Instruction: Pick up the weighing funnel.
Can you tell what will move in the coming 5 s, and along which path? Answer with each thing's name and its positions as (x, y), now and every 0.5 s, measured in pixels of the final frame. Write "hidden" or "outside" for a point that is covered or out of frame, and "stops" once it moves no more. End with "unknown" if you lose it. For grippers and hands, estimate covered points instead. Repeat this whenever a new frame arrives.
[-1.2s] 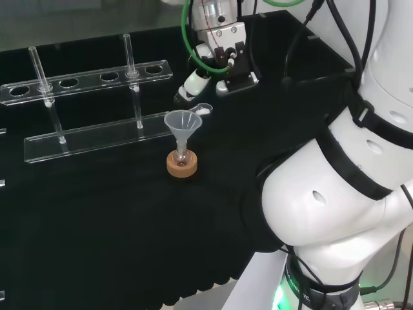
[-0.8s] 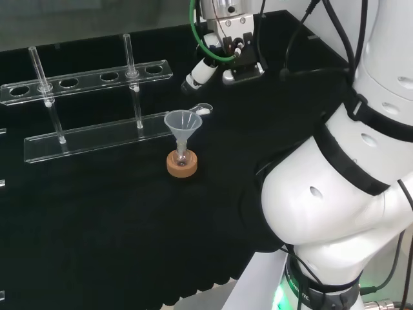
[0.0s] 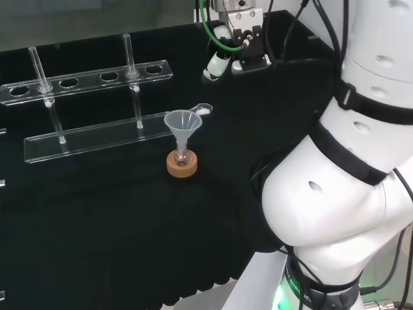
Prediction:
robot's hand: (216, 64) (208, 78) (201, 91) (200, 101) (204, 104) (202, 106) (202, 107) (203, 107) (202, 107) (202, 109) (208, 110)

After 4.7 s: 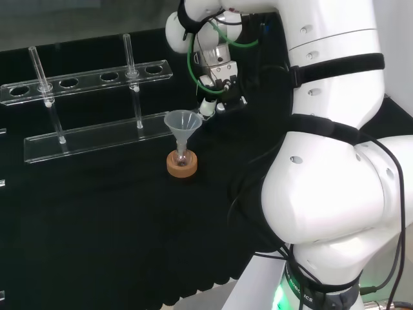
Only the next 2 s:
clear glass weighing funnel: (198, 111) (204, 106) (211, 91) (218, 81) (222, 80)
robot's hand: (206, 112) (212, 109) (220, 91) (229, 81) (233, 81)

